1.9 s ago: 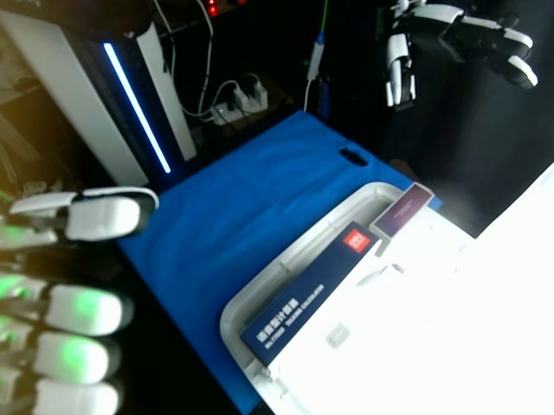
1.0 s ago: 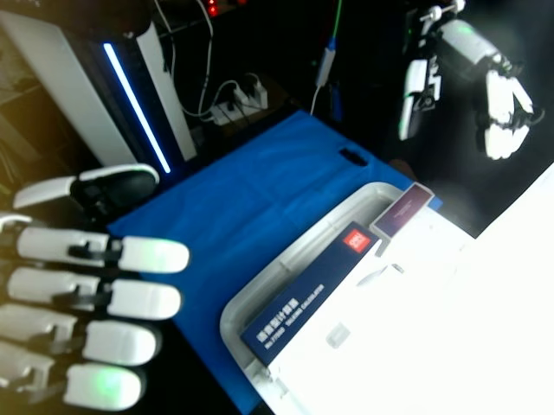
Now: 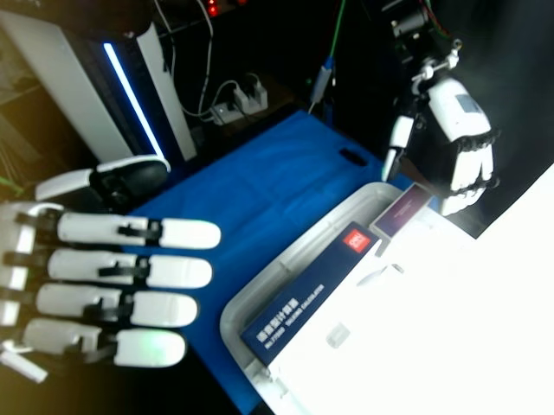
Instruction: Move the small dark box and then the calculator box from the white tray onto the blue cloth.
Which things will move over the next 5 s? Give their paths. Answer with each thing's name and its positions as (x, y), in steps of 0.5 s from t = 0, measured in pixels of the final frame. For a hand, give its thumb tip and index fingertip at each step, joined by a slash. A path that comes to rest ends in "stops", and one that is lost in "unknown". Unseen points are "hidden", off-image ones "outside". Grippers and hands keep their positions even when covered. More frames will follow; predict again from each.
small dark purple and white box: (403, 219) (401, 217) (406, 206) (405, 167) (359, 148) (313, 130) (299, 140) (305, 152) (302, 156) (284, 150) (284, 150)
left robot hand: (166, 167)/(220, 234) (167, 167)/(223, 234) (169, 169)/(225, 232) (172, 171)/(226, 228) (174, 171)/(228, 229) (175, 171)/(229, 230) (177, 171)/(232, 226) (179, 170)/(235, 224) (183, 169)/(241, 220) (185, 166)/(245, 217) (207, 204)/(278, 265)
right robot hand: (387, 180)/(445, 214) (394, 189)/(424, 210) (398, 179)/(430, 199) (401, 139)/(434, 154) (360, 119)/(384, 136) (319, 99)/(334, 117) (308, 112)/(319, 134) (313, 126)/(325, 150) (313, 131)/(323, 156) (309, 134)/(336, 169) (329, 124)/(377, 149)

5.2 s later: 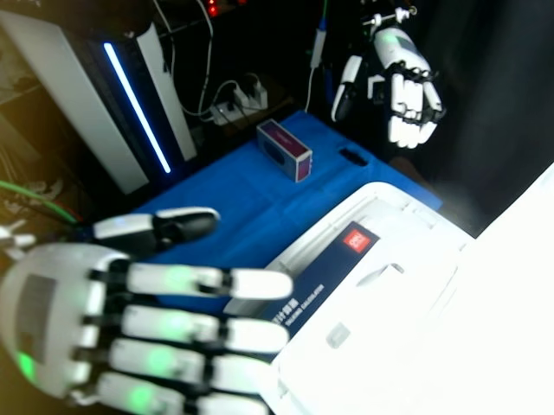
navy and white calculator box: (312, 300) (312, 300) (312, 300) (312, 300) (310, 298) (302, 279) (289, 242) (282, 225) (275, 208) (272, 199) (287, 228)
left robot hand: (216, 219)/(292, 284) (240, 262)/(325, 358) (244, 284)/(326, 407) (249, 286)/(333, 392) (261, 278)/(322, 350) (255, 271)/(290, 311) (235, 236)/(284, 270) (235, 221)/(281, 248) (235, 205)/(278, 225) (234, 186)/(280, 202) (226, 150)/(303, 176)
right robot hand: (337, 120)/(394, 141) (322, 124)/(379, 145) (311, 122)/(368, 139) (309, 123)/(362, 136) (307, 122)/(358, 135) (309, 123)/(363, 138) (312, 124)/(373, 144) (314, 127)/(375, 148) (316, 129)/(377, 152) (318, 132)/(379, 156) (317, 134)/(378, 156)

